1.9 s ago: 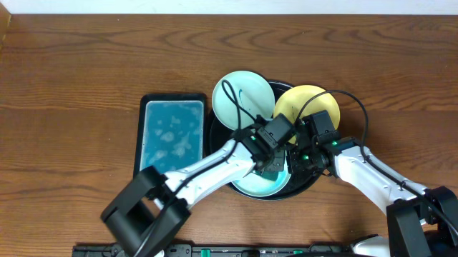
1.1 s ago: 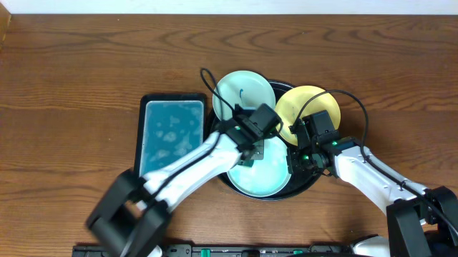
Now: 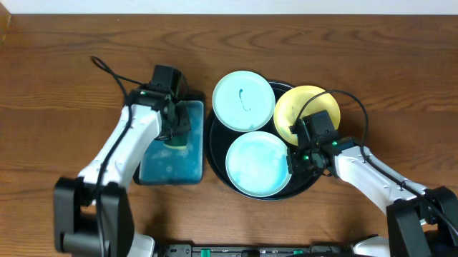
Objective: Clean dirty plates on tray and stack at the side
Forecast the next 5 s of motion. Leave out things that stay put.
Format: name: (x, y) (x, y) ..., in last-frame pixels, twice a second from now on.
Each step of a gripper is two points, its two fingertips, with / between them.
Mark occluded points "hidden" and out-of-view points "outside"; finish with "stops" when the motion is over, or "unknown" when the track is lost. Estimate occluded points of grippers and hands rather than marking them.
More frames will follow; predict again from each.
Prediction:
green and yellow sponge: (176, 135) (180, 143) (179, 138) (177, 133) (178, 142) stops
mint green plate: (259, 164) (259, 164) (259, 164) (259, 164) (259, 164) (259, 164) (263, 162) (276, 154) (286, 146) (281, 132) (269, 131)
robot's left gripper: (179, 130)/(181, 131) (182, 138)/(185, 138) (183, 137)/(185, 137) (180, 127)/(182, 128) (182, 141)/(184, 141) (176, 134)/(192, 137) (171, 139)/(192, 143) stops
robot's right gripper: (290, 163)/(290, 163) (290, 163)/(290, 163) (290, 163)/(290, 163) (290, 163)/(290, 163) (290, 163)/(290, 163) (290, 163)/(290, 163) (293, 159)/(293, 159) (310, 146)/(310, 146) (320, 139)/(320, 139) (311, 122)/(311, 122) (284, 119)/(284, 119)

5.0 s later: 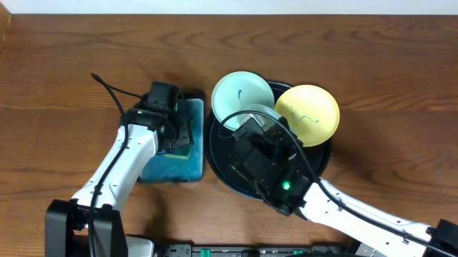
mint green plate: (269, 131) (271, 127) (271, 127) (272, 125) (277, 117) (278, 113) (287, 106) (308, 96) (346, 111) (384, 126) (405, 137)
robot's right gripper: (284, 119)/(284, 119) (287, 116)/(287, 116) (287, 116)/(287, 116) (288, 115)/(288, 115) (289, 103)/(289, 103) (290, 103)/(290, 103) (301, 105)/(301, 105) (347, 100)/(347, 100) (412, 140)/(412, 140) (425, 168)/(425, 168) (423, 155)/(428, 168)

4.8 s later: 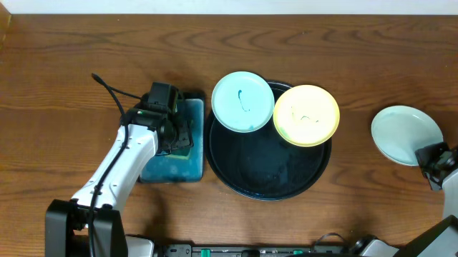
mint green plate: (407, 136) (402, 139) stops
yellow plate: (306, 116) (306, 116) (306, 116) (306, 116) (305, 118) (301, 128) (287, 143) (272, 156) stops
robot's left gripper: (171, 141)/(191, 145) (171, 141)/(191, 145) (171, 141)/(191, 145) (171, 141)/(191, 145) (171, 141)/(191, 145) (171, 141)/(191, 145) (171, 141)/(191, 145) (171, 143)/(192, 147) (172, 138)/(193, 142) (175, 134)/(195, 137) (181, 140)/(184, 141)
robot's right gripper: (426, 162)/(426, 162) (417, 144)/(425, 167) (365, 117)/(380, 129) (331, 118)/(344, 121) (334, 126)/(337, 127) (340, 127)/(340, 127) (315, 146)/(315, 146) (302, 156)/(302, 156) stops

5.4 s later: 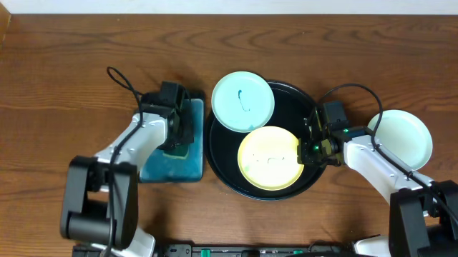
robot's left gripper: (175, 139)/(191, 142) (173, 132)/(190, 136) (173, 133)/(190, 136) (177, 138)/(191, 140) (175, 137)/(191, 140) (173, 130)/(191, 133) (177, 137)/(190, 140) (175, 136)/(190, 139) (174, 132)/(190, 135) (177, 136)/(188, 138) (183, 137)/(185, 137)

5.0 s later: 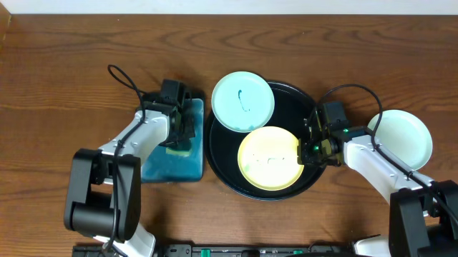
green and yellow sponge: (179, 143) (179, 143) (176, 134) (170, 124) (172, 128) (174, 128) (177, 132) (179, 135) (180, 133) (180, 129) (177, 115)
robot's left gripper: (183, 137)/(185, 137) (182, 137)/(184, 137) (181, 127)/(183, 128) (174, 123)/(176, 123) (172, 126)/(174, 126) (172, 126)/(173, 127) (174, 131)/(175, 132) (176, 132)/(177, 134) (177, 129)/(178, 131) (177, 128)/(178, 129) (173, 115)/(174, 116)

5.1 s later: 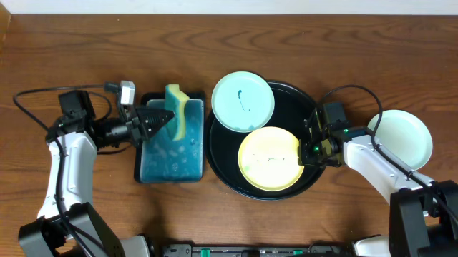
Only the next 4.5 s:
green and yellow sponge: (176, 112) (164, 88) (156, 86) (155, 87) (155, 87) (157, 95) (162, 112) (170, 132) (168, 134) (175, 141)
robot's left gripper: (172, 110)/(173, 112) (161, 89)/(162, 90) (153, 86)/(154, 86) (153, 86)/(154, 86) (153, 88)/(154, 88) (153, 92)/(154, 91) (164, 114)/(166, 114) (173, 128)/(175, 128) (171, 128)/(173, 129) (178, 135)/(181, 136)

